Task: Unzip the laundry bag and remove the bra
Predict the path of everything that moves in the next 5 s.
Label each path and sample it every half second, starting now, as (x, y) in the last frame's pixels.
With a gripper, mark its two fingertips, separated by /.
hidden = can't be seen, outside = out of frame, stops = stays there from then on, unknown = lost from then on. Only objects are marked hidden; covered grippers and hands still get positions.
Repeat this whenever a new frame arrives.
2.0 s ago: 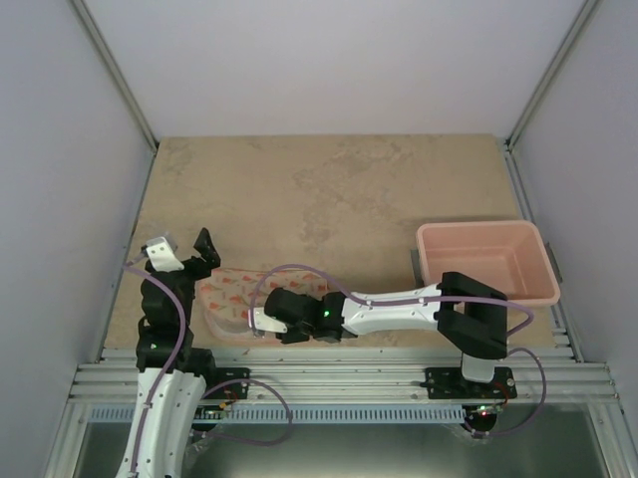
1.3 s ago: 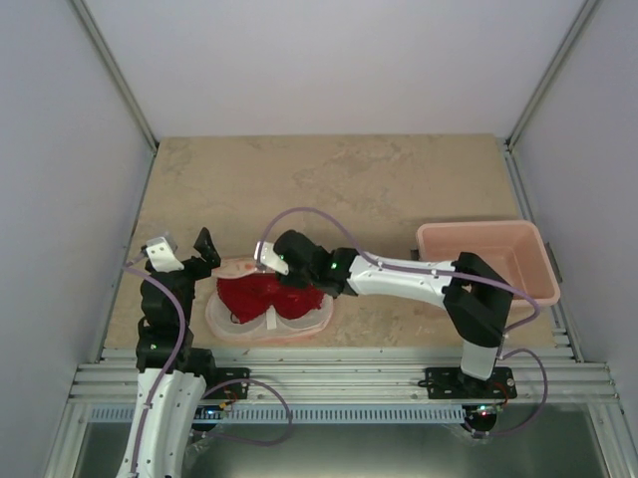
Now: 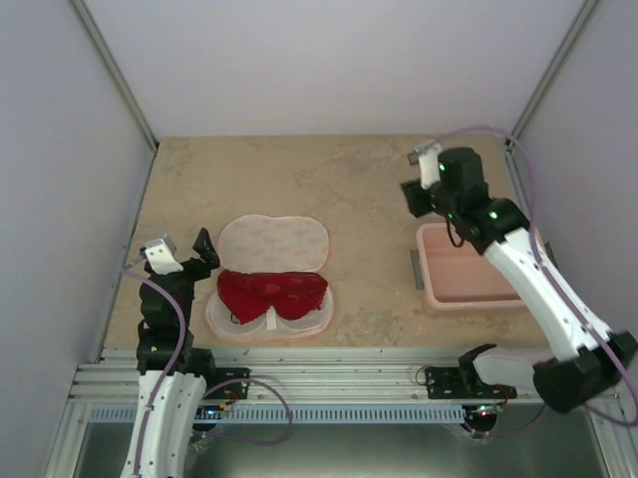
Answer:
red bra: (271, 295) (271, 295) (271, 295) (271, 295) (271, 295) (271, 295) (271, 295) (271, 294) (270, 288) (278, 261) (325, 221)
pink plastic bin: (486, 265) (486, 265) (471, 263) (431, 258) (407, 244) (402, 241) stops
robot's left gripper: (169, 242)/(205, 230) (168, 241)/(204, 229) (169, 240)/(205, 229) (169, 240)/(205, 230) (169, 240)/(205, 230) (177, 235)/(215, 230) (230, 256)/(243, 294) (243, 296)/(239, 328) (240, 311)/(240, 312) (240, 277)/(240, 277) (285, 228)/(285, 228)
robot's right gripper: (401, 185)/(421, 176) (448, 229)/(448, 229) (417, 261)/(417, 261) (371, 240)/(371, 240) (349, 216)/(349, 216) (319, 224)/(334, 205) (306, 329)/(297, 297) (307, 319)/(301, 301) (305, 310)/(304, 310) (312, 267)/(312, 267) (374, 221)/(374, 221)

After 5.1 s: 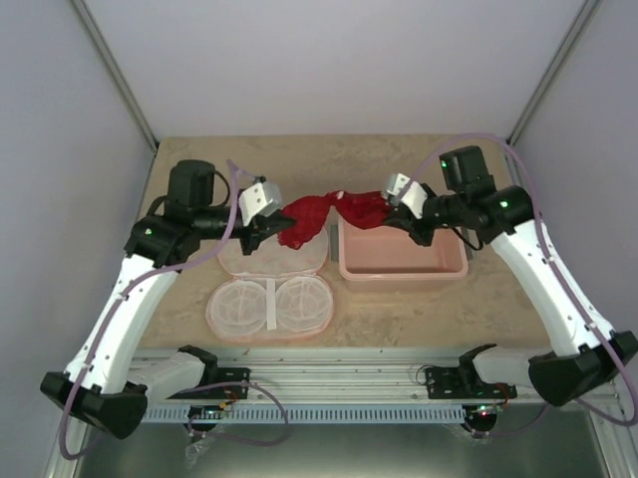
red bra: (334, 214) (381, 231) (391, 243) (393, 246) (393, 245) (395, 239) stops
robot's left gripper: (295, 221)/(295, 221) (353, 228)/(354, 228) (367, 232)/(367, 233) (363, 240)/(363, 240) (368, 234)/(369, 236) (364, 215)/(370, 228) (363, 202)/(372, 218) (360, 215)/(371, 234) (271, 175)/(300, 194) (200, 216)/(230, 213) (215, 223)/(234, 222)
robot's right gripper: (384, 221)/(384, 221) (424, 241)/(424, 241) (423, 258)/(423, 258) (422, 250)/(422, 250) (423, 247)/(429, 243) (430, 220)/(444, 212) (402, 222)/(412, 217) (397, 224)/(407, 220) (375, 212)/(397, 199) (268, 261)/(281, 223) (285, 315)/(288, 278)

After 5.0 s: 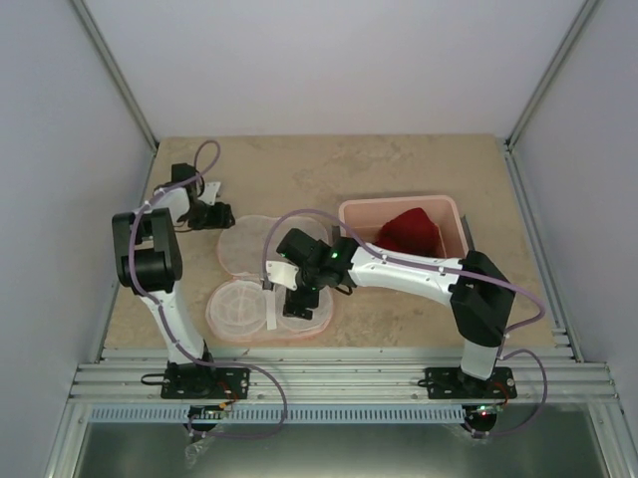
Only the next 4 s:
pink patterned mesh laundry bag: (270, 278) (276, 285) (264, 262) (259, 282) (258, 292) stops
robot's left gripper: (216, 223)/(234, 222) (240, 229)/(240, 229) (226, 206)/(226, 206) (231, 258)/(231, 258) (229, 320)/(229, 320) (225, 313)/(217, 332) (223, 263)/(219, 303) (188, 211)/(226, 220) (162, 237)/(198, 226)
robot's right gripper: (285, 315)/(289, 278) (294, 319)/(299, 282) (296, 311)/(303, 272) (301, 307)/(309, 268) (301, 306)/(306, 264) (299, 308)/(304, 268) (304, 266)/(320, 230) (426, 179)/(462, 173) (453, 199)/(492, 202)

